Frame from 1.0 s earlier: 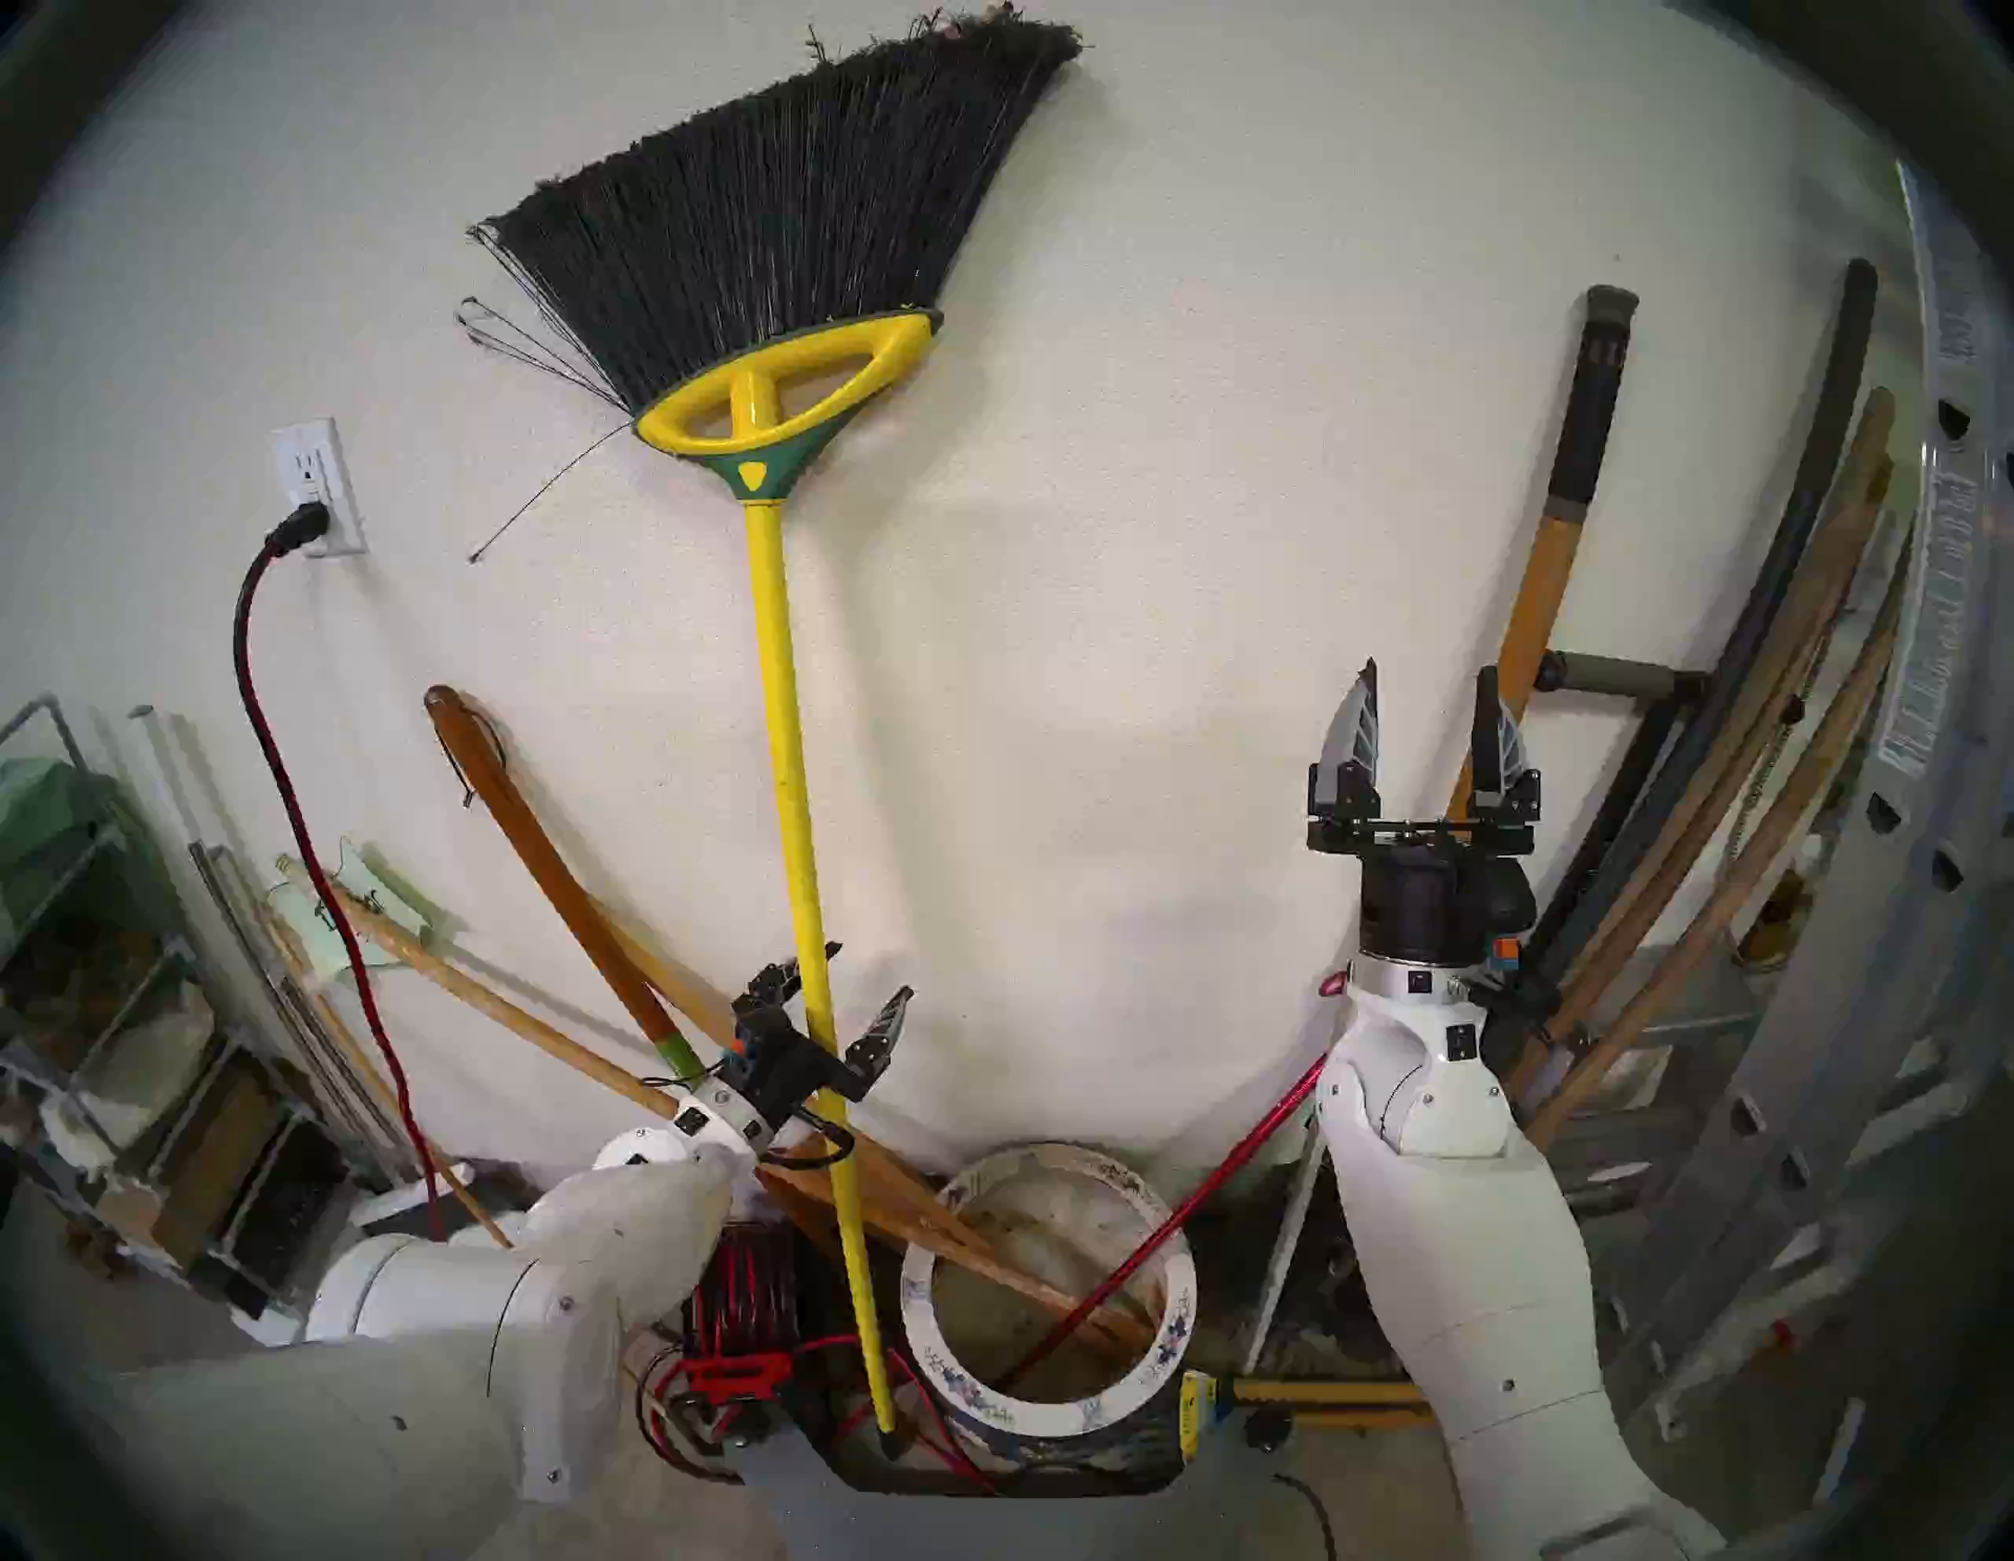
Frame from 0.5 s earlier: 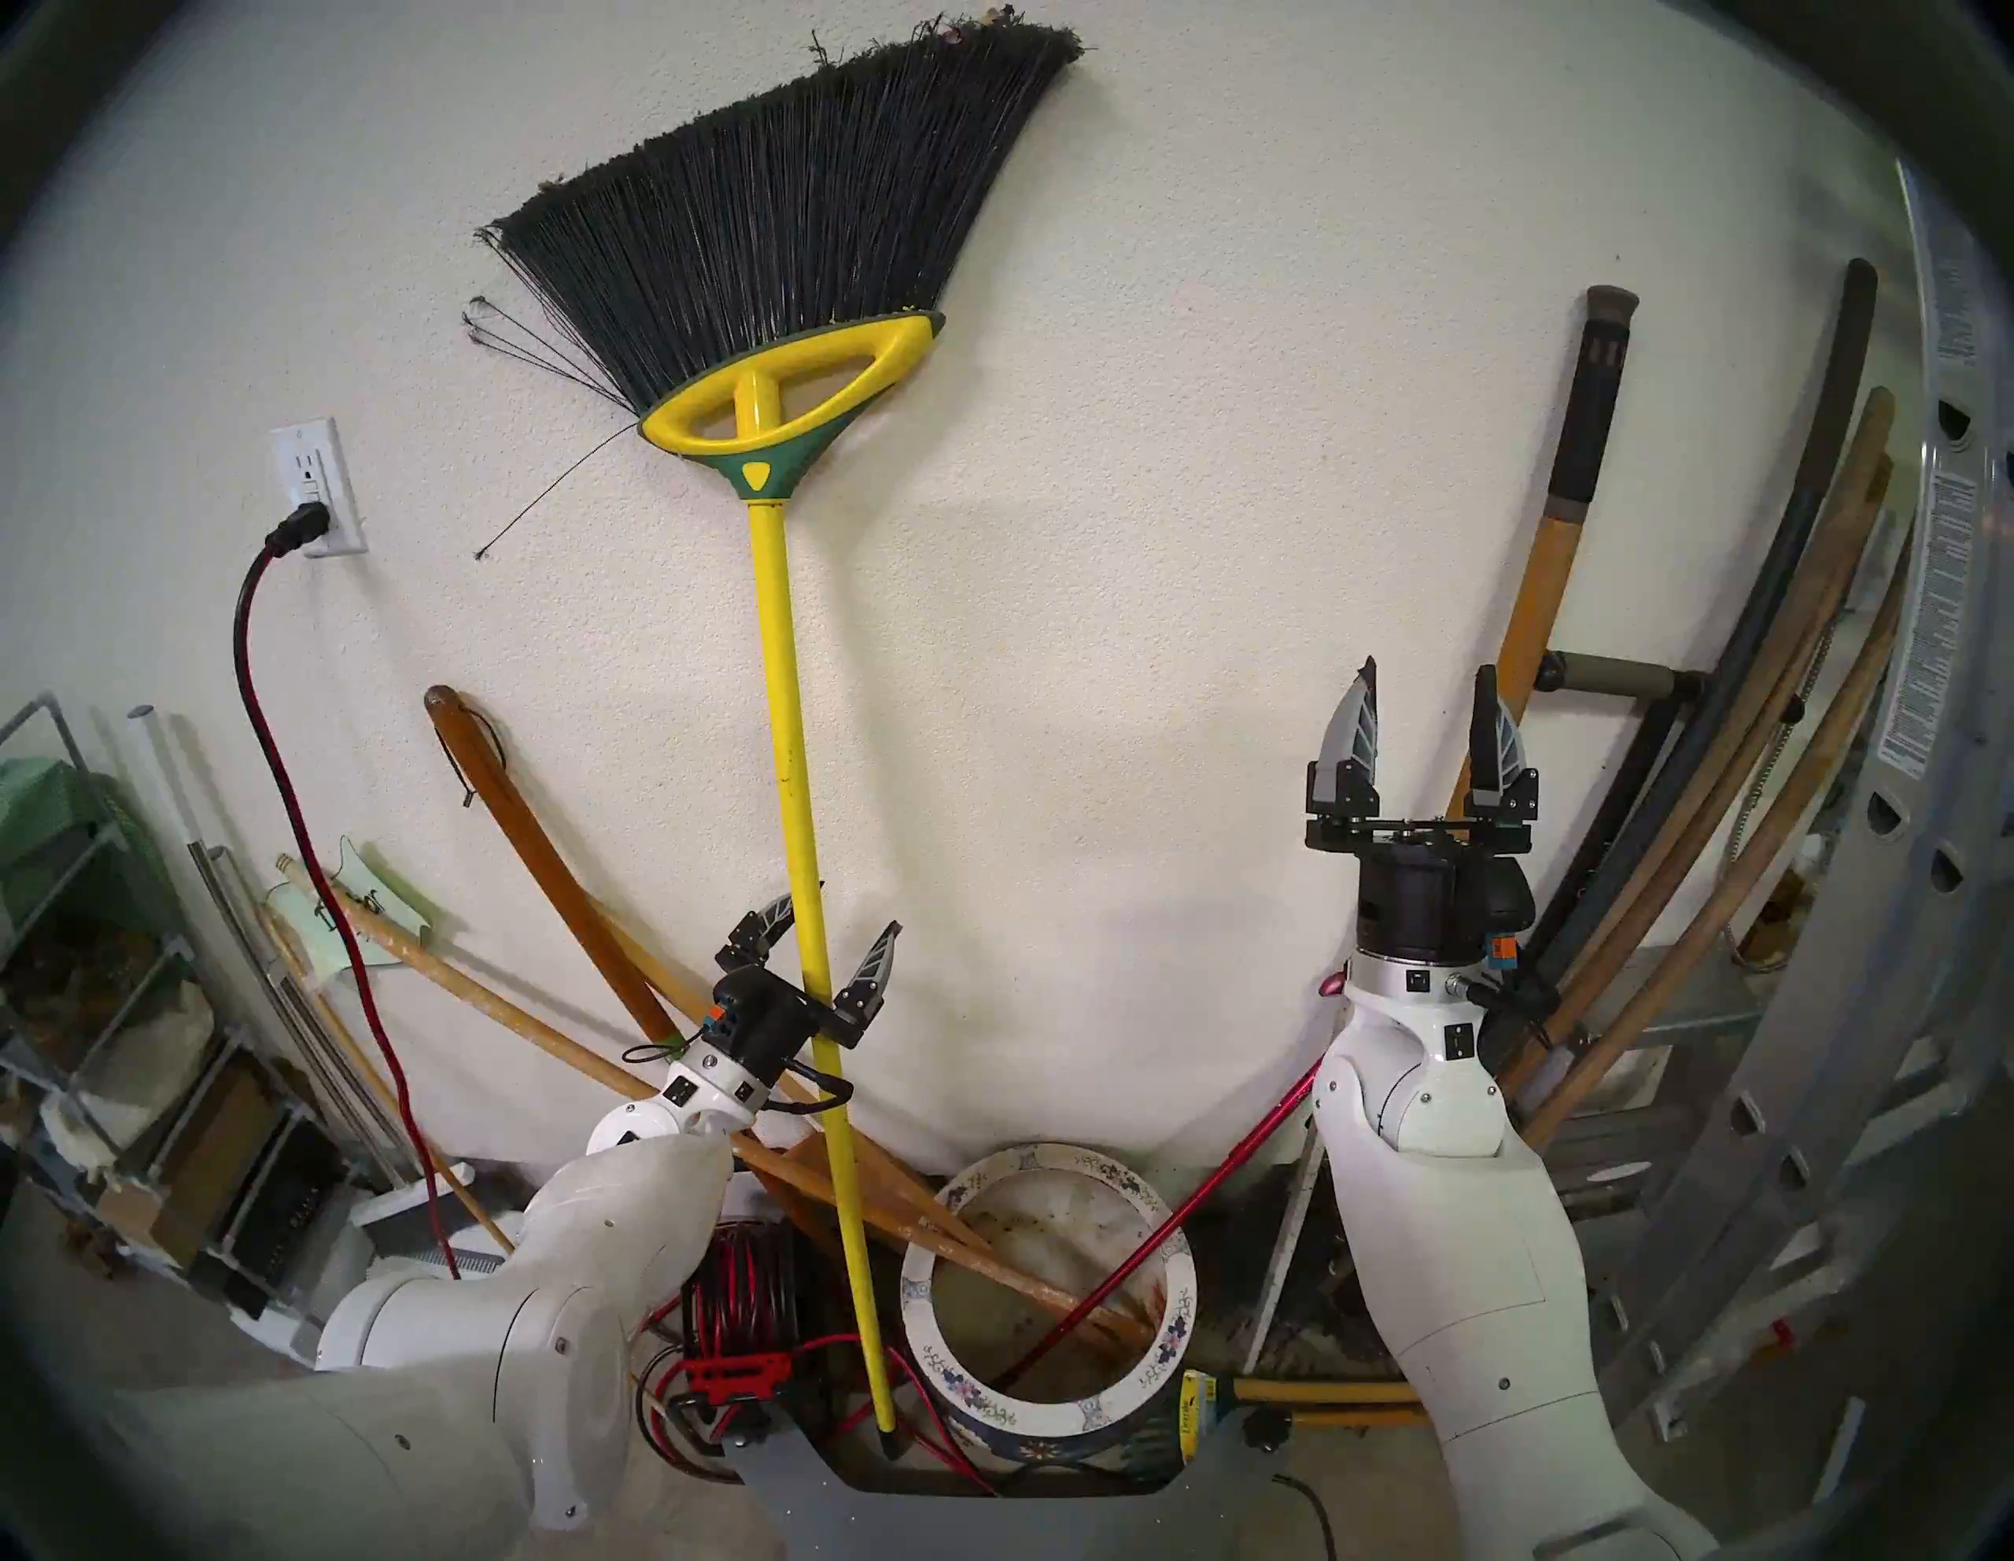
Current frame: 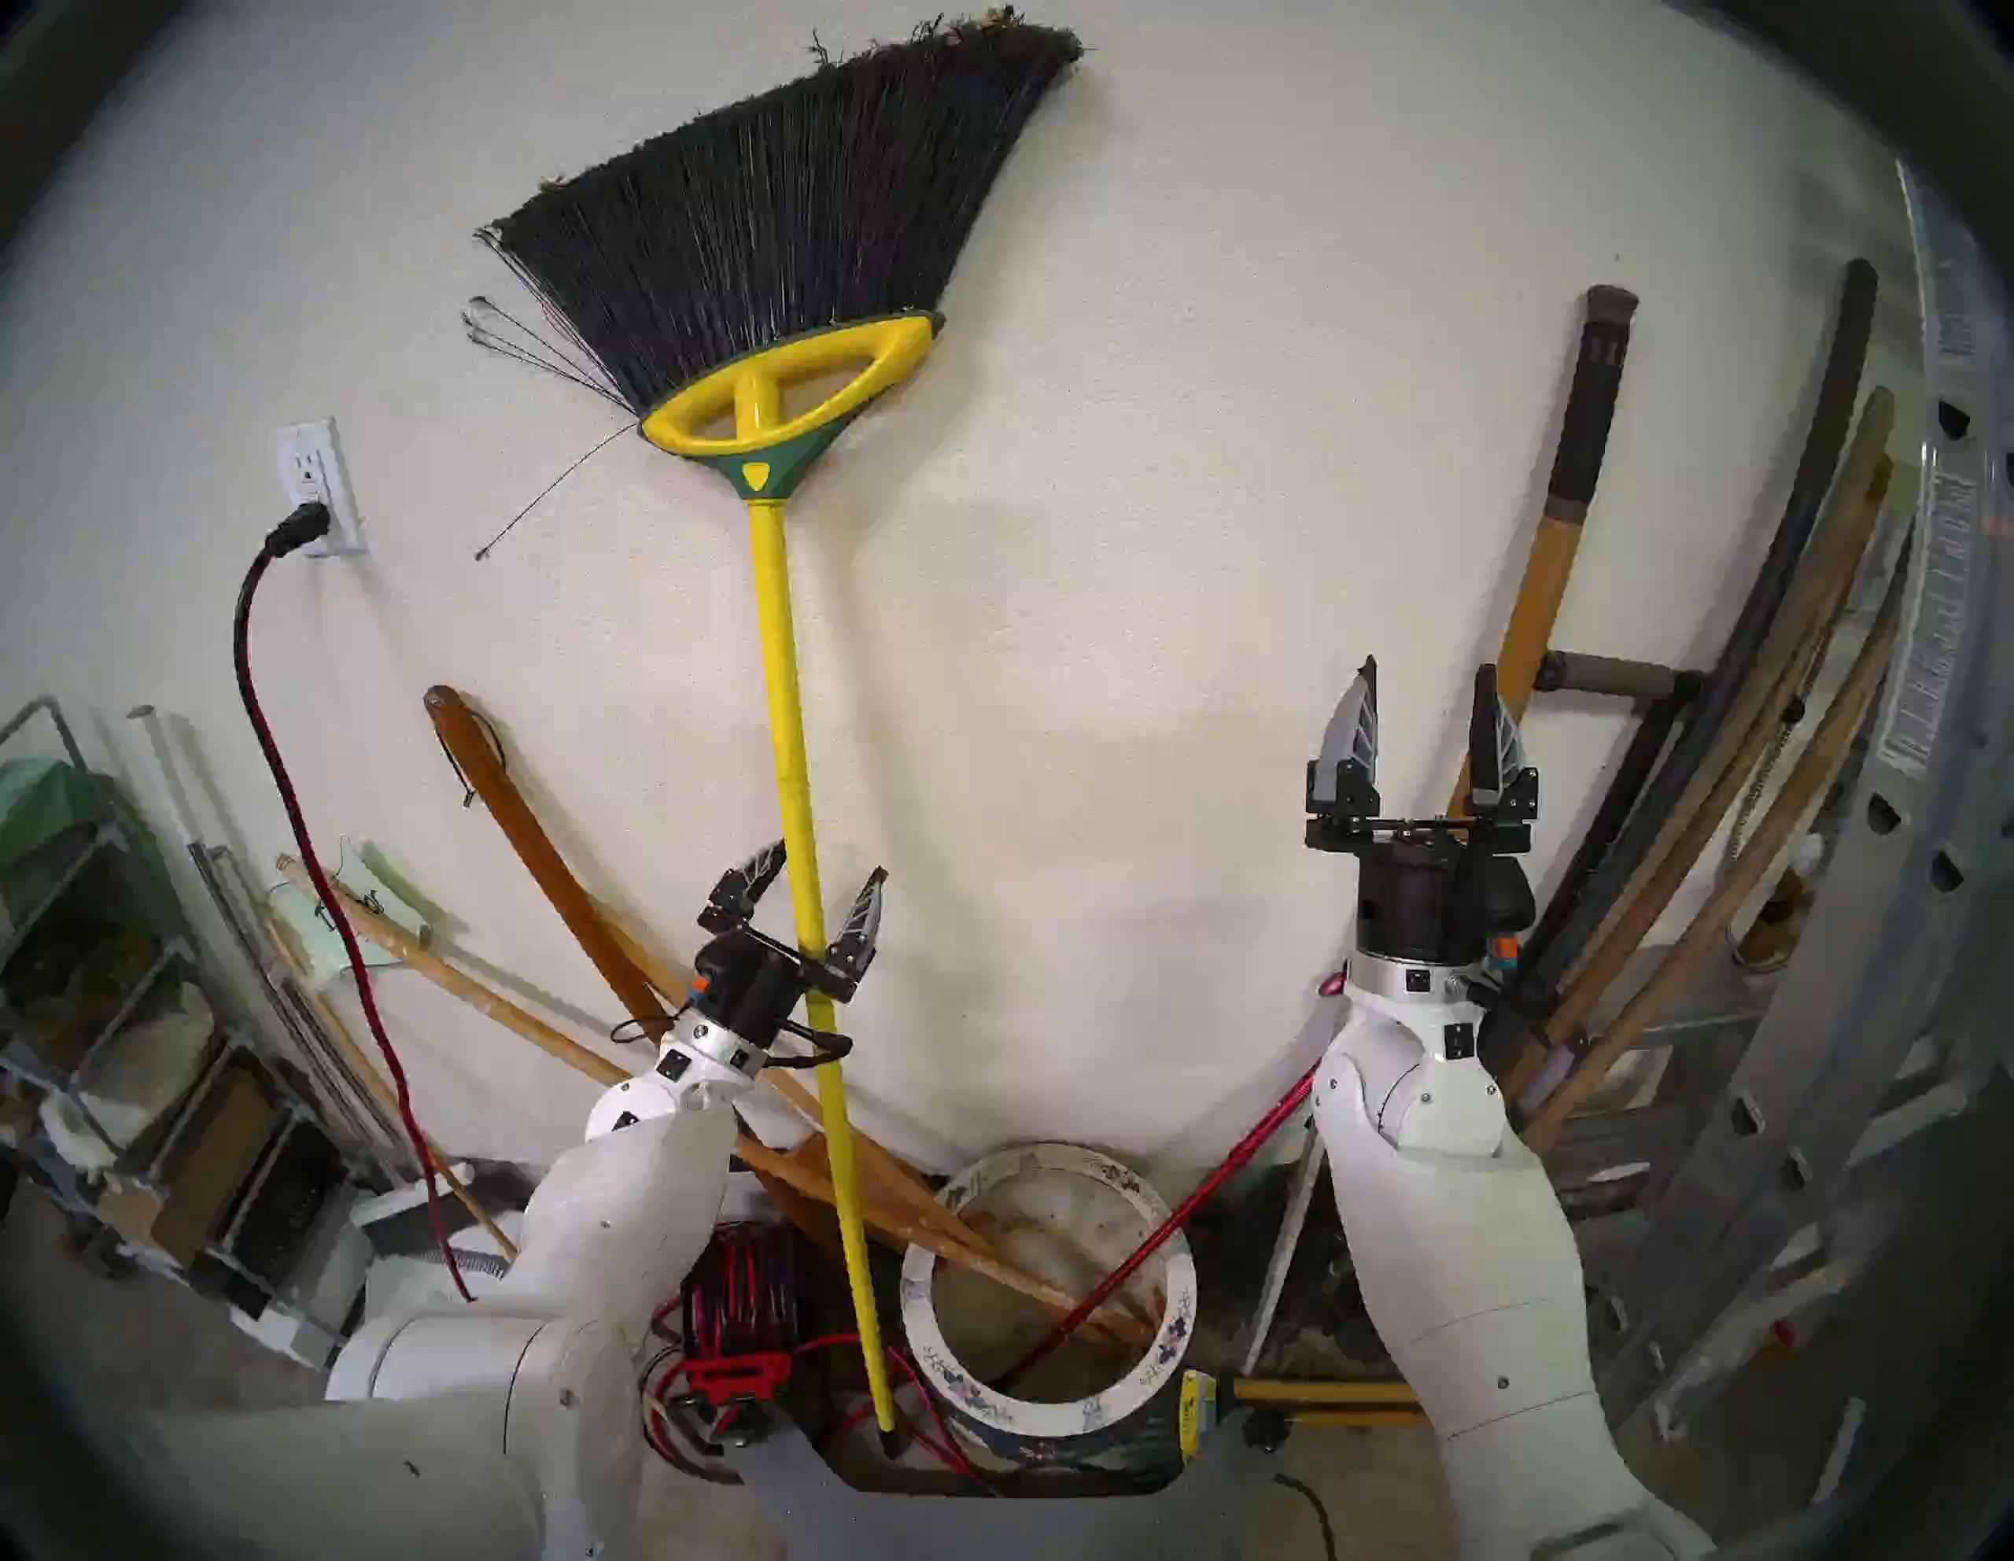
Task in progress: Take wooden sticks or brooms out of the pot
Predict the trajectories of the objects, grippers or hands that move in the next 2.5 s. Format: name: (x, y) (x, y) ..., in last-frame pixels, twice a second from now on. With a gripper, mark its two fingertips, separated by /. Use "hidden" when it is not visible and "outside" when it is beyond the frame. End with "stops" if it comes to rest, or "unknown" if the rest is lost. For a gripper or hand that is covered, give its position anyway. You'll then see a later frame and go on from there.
robot's left gripper: (795, 827)/(871, 861) (776, 769)/(858, 803) (759, 712)/(851, 749) (701, 694)/(804, 735) (735, 681)/(851, 742) (719, 697)/(840, 757)

